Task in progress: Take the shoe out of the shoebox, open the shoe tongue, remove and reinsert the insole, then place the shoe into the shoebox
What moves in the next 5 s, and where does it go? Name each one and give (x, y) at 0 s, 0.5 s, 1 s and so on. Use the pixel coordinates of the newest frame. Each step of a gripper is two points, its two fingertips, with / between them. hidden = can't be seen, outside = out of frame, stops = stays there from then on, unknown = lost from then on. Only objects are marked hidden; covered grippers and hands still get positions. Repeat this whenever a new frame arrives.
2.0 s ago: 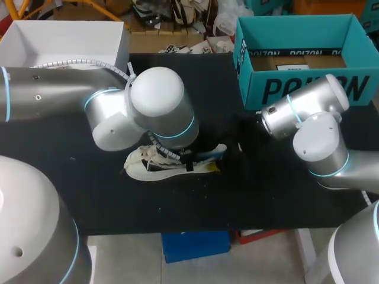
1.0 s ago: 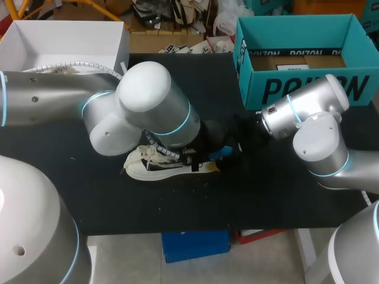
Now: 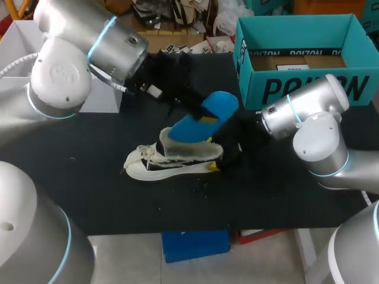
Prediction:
blue and white insole: (204, 118) (198, 106) (200, 83) (199, 72) (205, 43) (205, 24) stops
robot's left gripper: (219, 118)/(218, 120) (208, 98)/(207, 100) (208, 72)/(207, 74) (205, 65)/(205, 67) (211, 26)/(211, 29) outside/(209, 2) stops
robot's right gripper: (206, 167)/(204, 149) (206, 167)/(204, 149) (206, 167)/(204, 149) (206, 167)/(204, 149) (206, 167)/(204, 149) (206, 167)/(204, 149) (209, 168)/(207, 147) (221, 163)/(215, 141) (219, 161)/(216, 138) (218, 161)/(213, 138) (215, 162)/(207, 139)

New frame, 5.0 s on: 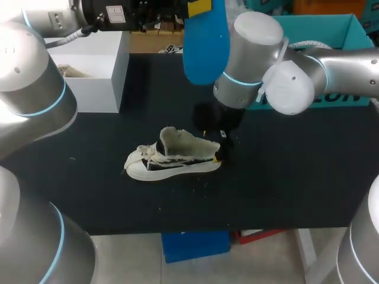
black and white canvas sneaker: (174, 157) (174, 157) (174, 157) (174, 157) (174, 157) (174, 157) (174, 157) (174, 157) (174, 157) (174, 154) (177, 149)
robot's right gripper: (214, 162)/(206, 139) (214, 160)/(205, 136) (211, 164)/(204, 140) (211, 169)/(205, 145) (215, 166)/(208, 144) (215, 157)/(209, 136) (205, 149)/(201, 128) (189, 151)/(186, 134) (179, 147)/(178, 140) (179, 144)/(179, 143) (186, 140)/(186, 140)

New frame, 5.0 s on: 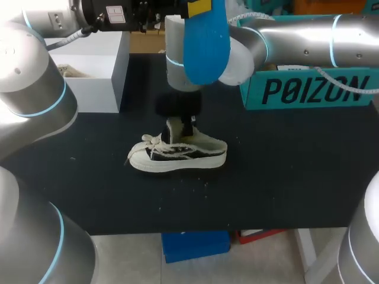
black and white canvas sneaker: (177, 149) (181, 141) (185, 133) (188, 125) (187, 132) (186, 137) stops
blue and white insole: (205, 21) (205, 21) (205, 21) (205, 21) (205, 21) (205, 21) (205, 21) (206, 21) (206, 21) (207, 36) (208, 48)
robot's left gripper: (211, 0)/(211, 3) (211, 1)/(211, 3) (211, 0)/(211, 3) (211, 1)/(211, 3) (211, 1)/(211, 3) (211, 0)/(211, 3) (211, 1)/(211, 3) (211, 1)/(211, 3) (211, 1)/(211, 3) (220, 23)/(220, 26) (215, 42)/(215, 46)
robot's right gripper: (186, 140)/(186, 140) (198, 126)/(198, 125) (200, 119)/(201, 119) (199, 123)/(199, 122) (194, 132)/(195, 132) (195, 133)/(197, 133) (185, 123)/(207, 126) (190, 117)/(212, 122) (206, 109)/(218, 123) (216, 103)/(220, 120) (217, 101)/(221, 118)

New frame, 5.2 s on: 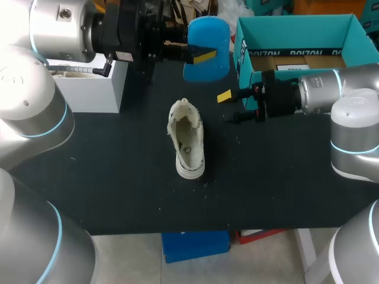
blue and white insole: (207, 50) (213, 101) (194, 135) (182, 156) (180, 153) (179, 146) (178, 138) (184, 127) (186, 124) stops
robot's left gripper: (216, 44)/(216, 48) (222, 100)/(221, 104) (202, 141)/(201, 145) (188, 165)/(188, 168) (187, 162)/(187, 166) (185, 161)/(184, 163) (183, 156)/(182, 157) (191, 145)/(190, 146) (190, 141)/(190, 143) stops
robot's right gripper: (217, 101)/(221, 118) (217, 101)/(221, 118) (217, 101)/(221, 118) (217, 101)/(221, 118) (217, 101)/(221, 117) (217, 101)/(221, 117) (217, 101)/(221, 118) (217, 101)/(221, 118) (211, 103)/(213, 120) (193, 111)/(195, 124) (187, 118)/(188, 126)

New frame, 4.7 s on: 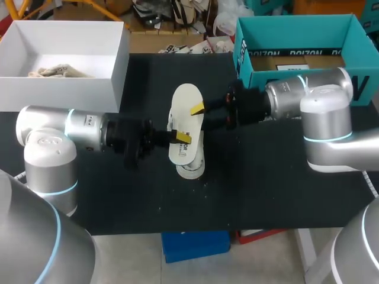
robot's left gripper: (190, 141)/(190, 143) (190, 141)/(190, 143) (186, 133)/(182, 143) (179, 116)/(163, 139) (184, 116)/(157, 135) (198, 120)/(164, 130) (199, 121)/(164, 124) (200, 97)/(166, 100) (200, 76)/(168, 80) (208, 81)/(176, 86) (206, 104)/(172, 110)
robot's right gripper: (190, 113)/(192, 126) (186, 119)/(187, 123) stops

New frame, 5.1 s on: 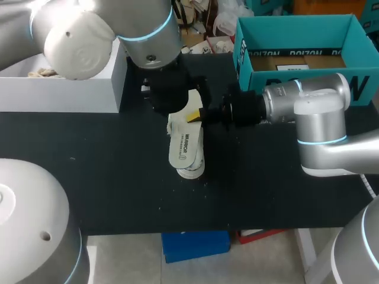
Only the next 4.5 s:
blue and white insole: (185, 126) (185, 126) (185, 126) (185, 126) (185, 126) (186, 126) (184, 129) (178, 139) (172, 149) (169, 162)
robot's left gripper: (206, 109)/(172, 115) (184, 117)/(154, 129) (169, 115)/(149, 133) (166, 119)/(155, 139) (170, 125)/(168, 137) (182, 128)/(181, 131) (184, 128)/(184, 129) (179, 137)/(179, 137) (169, 151)/(168, 152) (167, 163)/(166, 164)
robot's right gripper: (186, 120)/(186, 121) (186, 120)/(186, 121) (186, 120)/(186, 121) (186, 120)/(186, 121) (186, 120)/(186, 121) (186, 120)/(186, 121) (187, 120)/(187, 121) (196, 123)/(199, 132) (220, 129)/(231, 148) (239, 134)/(251, 154)

